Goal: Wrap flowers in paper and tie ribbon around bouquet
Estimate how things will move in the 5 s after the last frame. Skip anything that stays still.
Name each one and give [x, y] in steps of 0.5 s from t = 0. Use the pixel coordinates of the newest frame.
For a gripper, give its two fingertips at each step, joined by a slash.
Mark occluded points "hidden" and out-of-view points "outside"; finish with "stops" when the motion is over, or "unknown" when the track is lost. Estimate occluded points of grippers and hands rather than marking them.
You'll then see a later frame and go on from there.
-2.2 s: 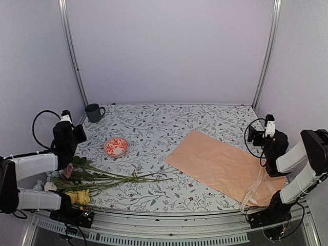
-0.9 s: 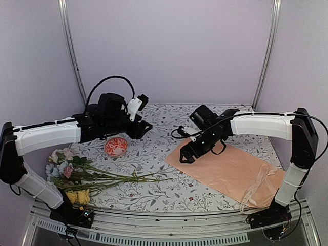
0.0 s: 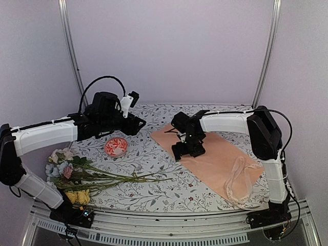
peach wrapping paper: [210, 161] [186, 147] [182, 144] [181, 143] [179, 142] [178, 140] [177, 140] [170, 140] [161, 141] [156, 141] [155, 141]
cream ribbon: [241, 184] [225, 180] [225, 183] [228, 187] [236, 184] [244, 181] [248, 179] stops
robot's left gripper: [134, 118]/[145, 123] [133, 116]/[143, 122] [170, 150]/[176, 158] [179, 166]/[184, 174] [168, 161]/[174, 170] [159, 148]/[169, 162] [174, 168]/[180, 185] [176, 168]/[182, 183] [174, 165]/[181, 181] [174, 164]/[181, 179] [161, 142]/[170, 165]
robot's right gripper: [177, 160]/[194, 156] [152, 128]/[168, 130] [187, 151]/[194, 151] [195, 162]/[200, 162] [246, 157]/[253, 160] [221, 136]/[235, 139] [205, 150]/[214, 153] [197, 148]/[201, 151] [184, 153]/[186, 155] [177, 156]/[177, 157] [175, 148]/[175, 148]

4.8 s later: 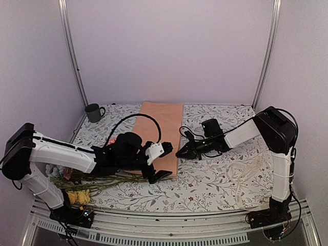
peach wrapping paper: [155, 141] [155, 141] [155, 141] [155, 141] [155, 141] [155, 141] [155, 139] [169, 149] [171, 152] [171, 152] [168, 147]
robot's left gripper: [163, 152]/[171, 173] [162, 149]/[168, 171] [153, 150]/[161, 166] [152, 156]/[160, 171] [153, 155]/[161, 171] [154, 157]/[162, 172] [151, 152]/[161, 169] [152, 133]/[163, 157] [157, 130]/[160, 136] [140, 129]/[140, 129] [123, 139]/[123, 139]
robot's right gripper: [177, 155]/[177, 155] [174, 141]/[174, 142] [173, 147]/[180, 154] [173, 149]/[180, 156] [172, 150]/[180, 157] [170, 149]/[176, 156] [168, 153]/[169, 153] [173, 116]/[173, 117] [178, 116]/[178, 116] [195, 107]/[207, 114] [194, 130]/[205, 132]

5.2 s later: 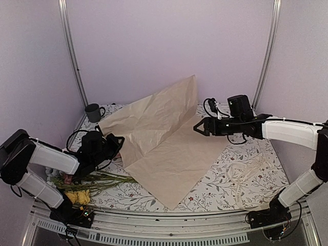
peach wrapping paper: [165, 142] [174, 144] [186, 147] [191, 150] stops
yellow flower stem: [97, 191] [97, 191] [97, 191] [97, 191] [97, 191] [97, 191] [97, 191] [97, 192] [96, 192] [93, 188] [94, 182]
white flower stem: [82, 182] [82, 182] [82, 182] [82, 182] [82, 182] [82, 182] [82, 182] [82, 183] [82, 183] [82, 180] [87, 175]
dark pink rose stem: [95, 178] [95, 178] [95, 178] [95, 178] [95, 178] [95, 178] [95, 178] [95, 179] [95, 180] [96, 177] [101, 175]
robot's left gripper: [123, 138]/[123, 138] [128, 136]/[128, 136] [147, 135]/[148, 134] [120, 114]/[140, 114] [109, 105]/[129, 113] [108, 115]/[127, 123] [96, 109]/[114, 112] [98, 111]/[116, 115] stops
robot's right gripper: [195, 128]/[206, 129] [200, 144]/[216, 143] [222, 148]/[237, 148] [219, 133]/[236, 132] [187, 145]/[202, 142] [184, 153]/[199, 151] [113, 168]/[118, 157] [120, 189]/[120, 176] [112, 188]/[111, 183] [109, 186]/[109, 184] [120, 184]/[122, 181]

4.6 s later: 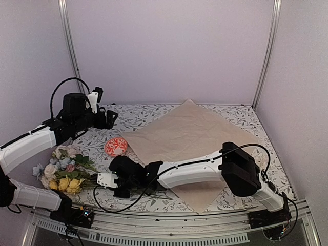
yellow flower stem: [92, 187] [95, 180] [95, 181] [95, 179] [93, 177] [92, 171] [107, 165] [154, 139] [199, 102] [191, 106] [178, 123]
white flower stem: [82, 178] [89, 173] [89, 174] [90, 173] [89, 174] [88, 176] stops
dark pink rose stem: [96, 177] [103, 174] stops
robot's left gripper: [99, 112]/[117, 115] [100, 113]/[118, 116] [101, 113]/[118, 116] [102, 113]/[119, 117] [102, 113]/[119, 117] [100, 111]/[117, 114] [96, 109]/[114, 112] stops
robot's right gripper: [110, 185]/[110, 184] [119, 185]/[122, 181] [117, 187]/[120, 182] [117, 184]/[118, 183] [113, 182]/[114, 181] [111, 173]/[112, 172] [132, 170]/[133, 169] [181, 151]/[181, 150] [210, 115]/[211, 115] [192, 117]/[193, 117] [183, 132]/[184, 131]

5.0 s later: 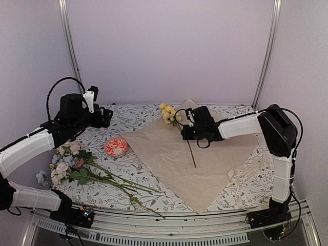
yellow flower stem: [177, 125] [176, 113] [179, 120] [182, 127] stops
robot's right gripper: [183, 132]/[184, 132] [182, 119]/[182, 120] [185, 131]/[186, 132] [190, 136]/[194, 140] [160, 124]/[167, 123] [125, 183]/[130, 175] [137, 194]/[142, 185] [140, 189]/[140, 188] [138, 190]/[139, 187] stops

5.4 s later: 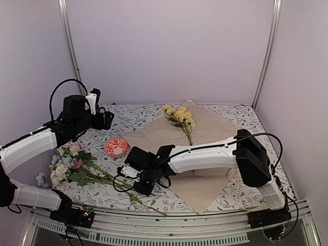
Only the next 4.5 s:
white flower stem: [88, 178] [88, 177] [83, 161] [94, 122] [154, 85] [191, 110] [196, 121] stops
blue flower stem: [86, 177] [86, 177] [88, 171] [89, 168] [84, 177] [83, 179] stops
dark pink rose stem: [102, 176] [102, 176] [101, 175] [98, 177] [97, 187] [97, 190] stops
robot's left gripper: [95, 112]/[113, 115] [95, 112]/[114, 116] [89, 104]/[106, 106] [83, 90]/[96, 90] [83, 91]/[98, 92] [98, 104]/[115, 108] [99, 110]/[115, 113] [97, 111]/[113, 113] stops
robot's right gripper: [138, 190]/[140, 187] [139, 189]/[140, 189] [135, 170]/[135, 169] [135, 150]/[136, 150] [176, 116]/[176, 116] [209, 153]/[209, 153] [203, 160]/[203, 161] [186, 148]/[194, 148] [122, 187]/[127, 180] [126, 198]/[130, 193]

